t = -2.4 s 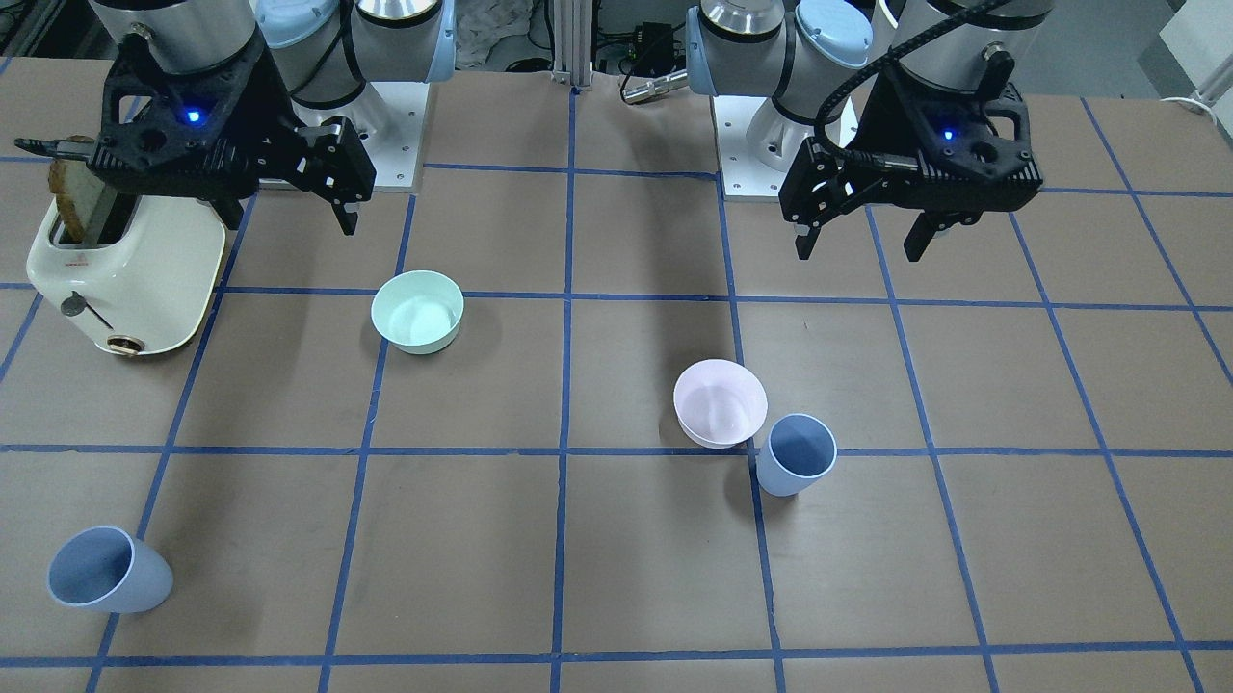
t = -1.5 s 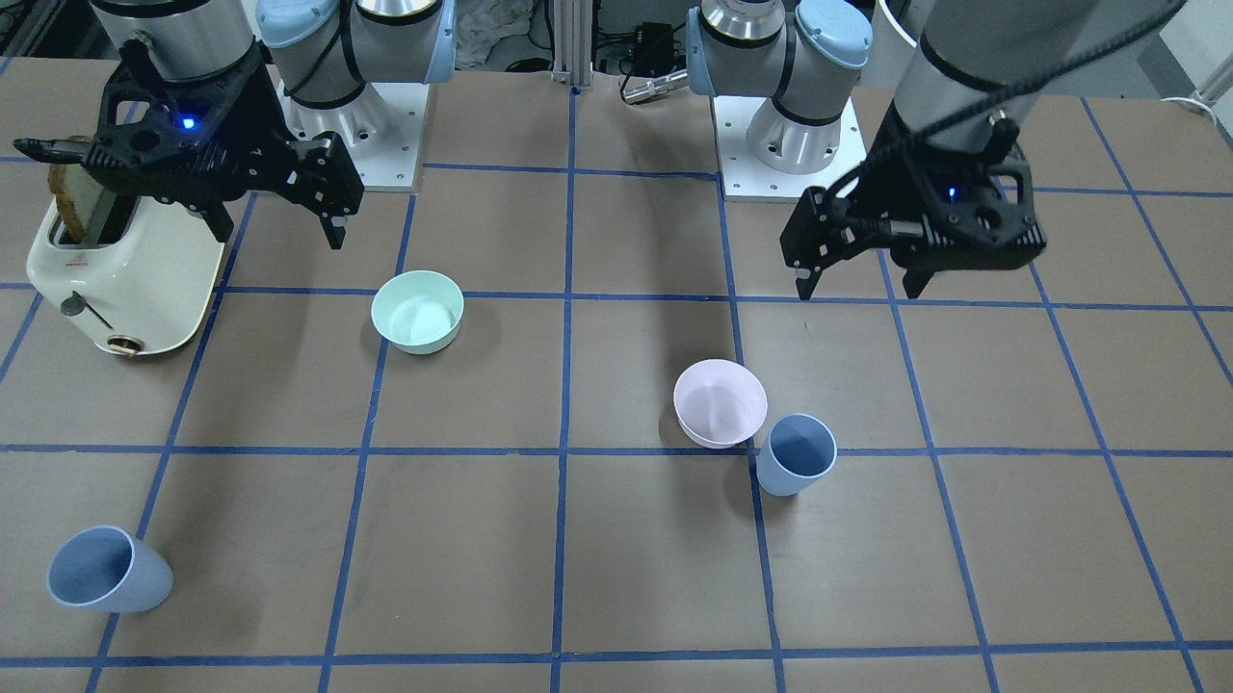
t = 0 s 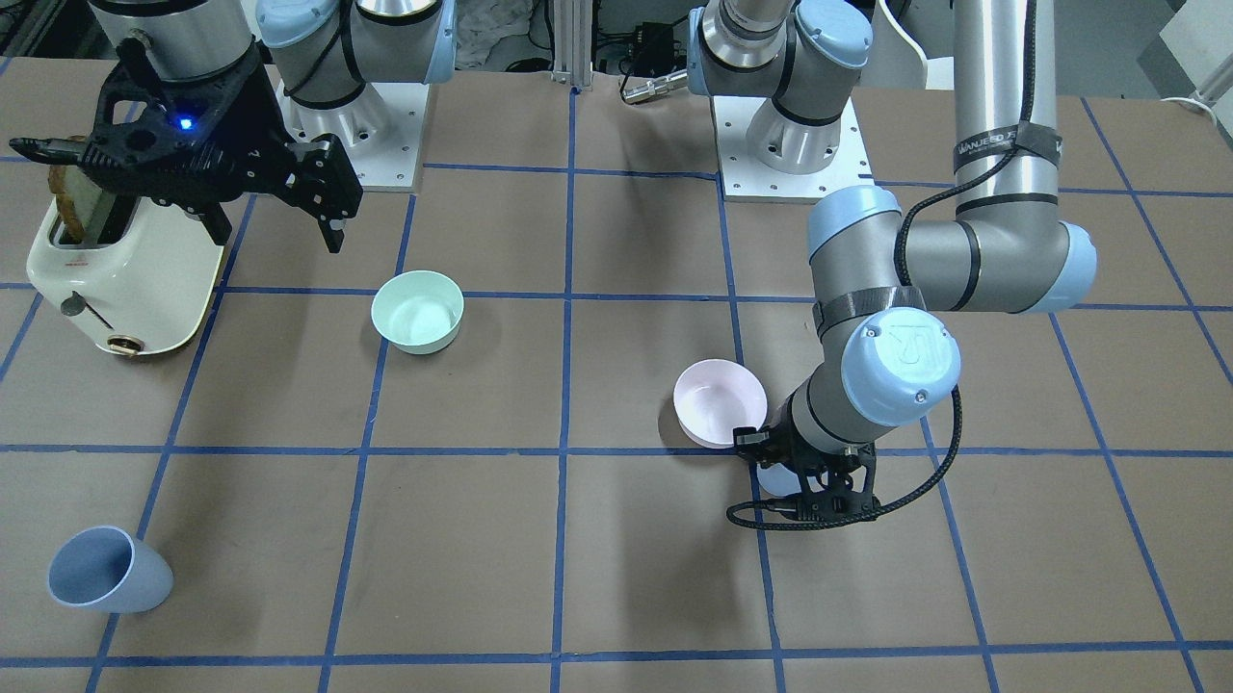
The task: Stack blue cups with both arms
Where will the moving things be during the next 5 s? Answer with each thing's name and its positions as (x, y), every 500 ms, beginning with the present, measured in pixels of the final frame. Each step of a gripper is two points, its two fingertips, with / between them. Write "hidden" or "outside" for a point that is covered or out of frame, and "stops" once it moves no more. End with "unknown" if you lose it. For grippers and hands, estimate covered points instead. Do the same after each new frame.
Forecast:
blue cup: (792, 458) (759, 484) (658, 478) (592, 476) (571, 482) (549, 487) stops
robot's left gripper: (794, 430)/(777, 431) (764, 461)/(760, 461) (643, 435)/(639, 436) (573, 455)/(570, 456) (560, 458)/(548, 460) (616, 421)/(545, 434) (736, 328)/(643, 333) (805, 255)/(708, 254) (846, 237)/(749, 238) stops
robot's right gripper: (331, 240)/(222, 230) (331, 240)/(222, 230) (330, 240)/(222, 230) (330, 240)/(222, 230) (330, 240)/(221, 230) (330, 240)/(222, 230) (331, 240)/(222, 231) (312, 280)/(206, 270) (230, 418)/(124, 408) (85, 558)/outside (47, 560)/outside

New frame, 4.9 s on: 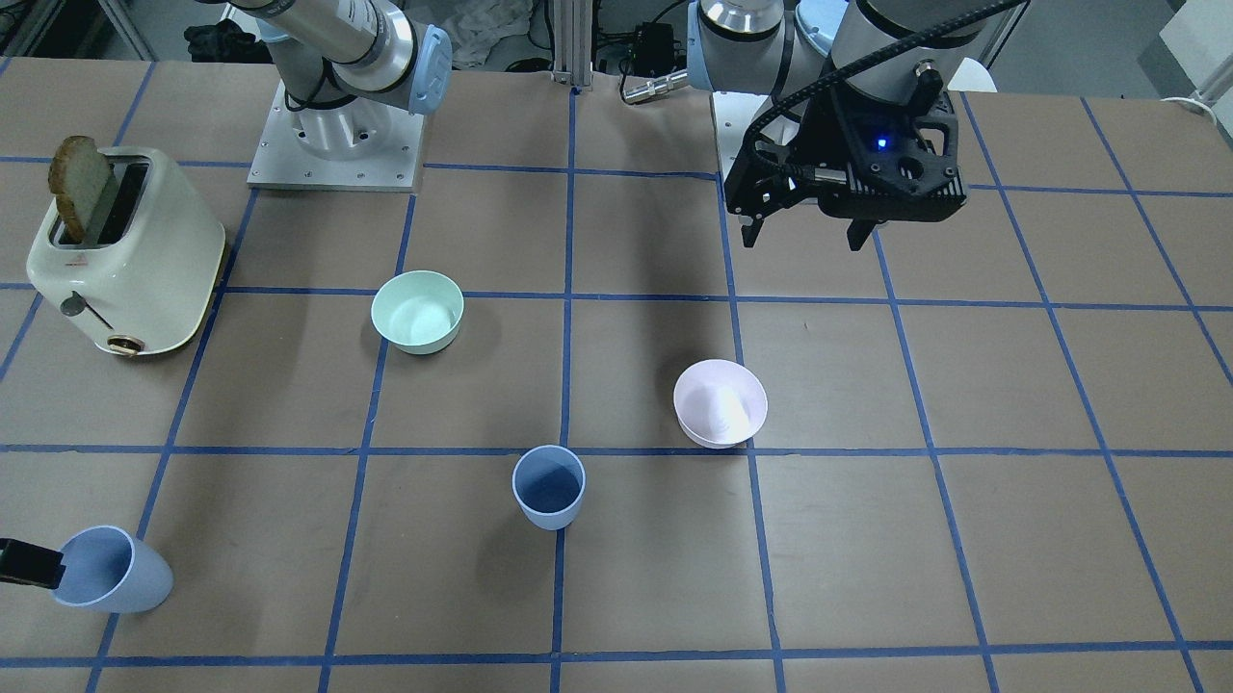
blue cup: (110, 570) (110, 570) (110, 570) (175, 566) (258, 561) (341, 556) (415, 518) (488, 480) (546, 454) (548, 467) (549, 474)
robot's right gripper: (42, 566)/outside (69, 546)/outside (88, 550)/(17, 546) (52, 554)/(48, 554) (66, 561)/(62, 560) (300, 540)/(296, 540) (473, 474)/(468, 473) (503, 435)/(499, 434) (506, 427)/(502, 426) (510, 436)/(506, 435) (518, 449)/(483, 442)

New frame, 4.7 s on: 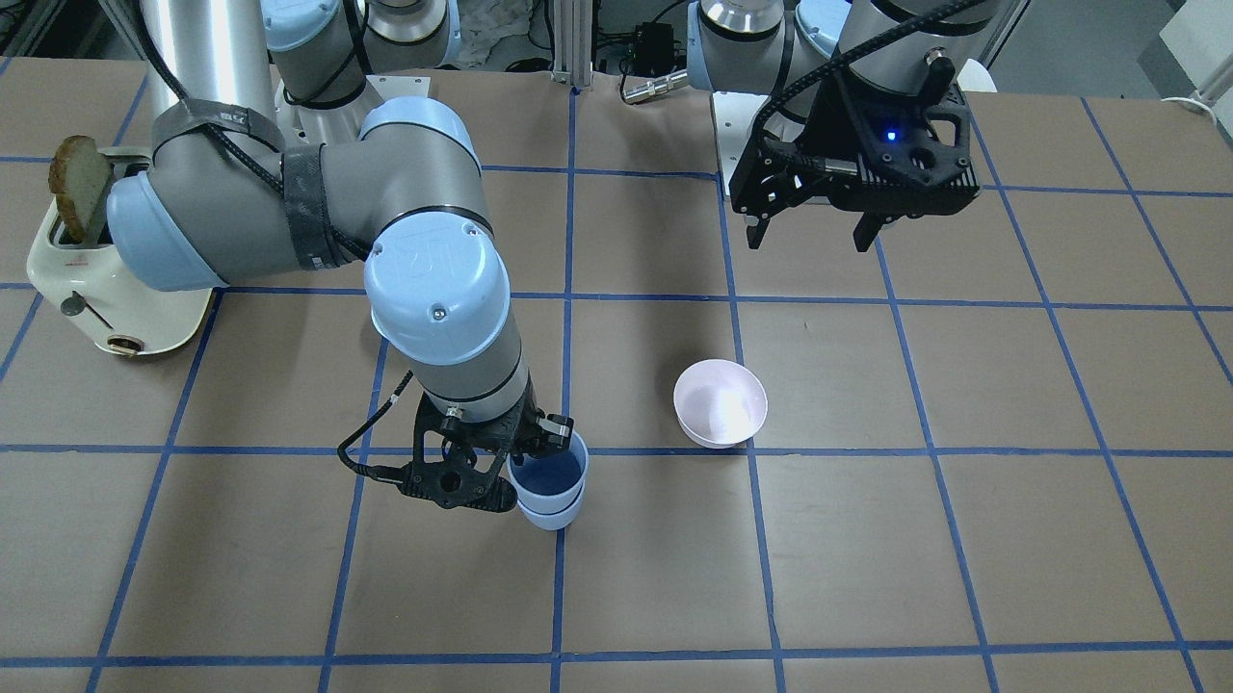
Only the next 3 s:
robot's right gripper: (510, 440)/(503, 439) (511, 466)/(444, 455) (355, 456)/(245, 451) (326, 278)/(213, 282) (319, 261)/(208, 263) (301, 260)/(183, 257) (295, 264)/(179, 254)

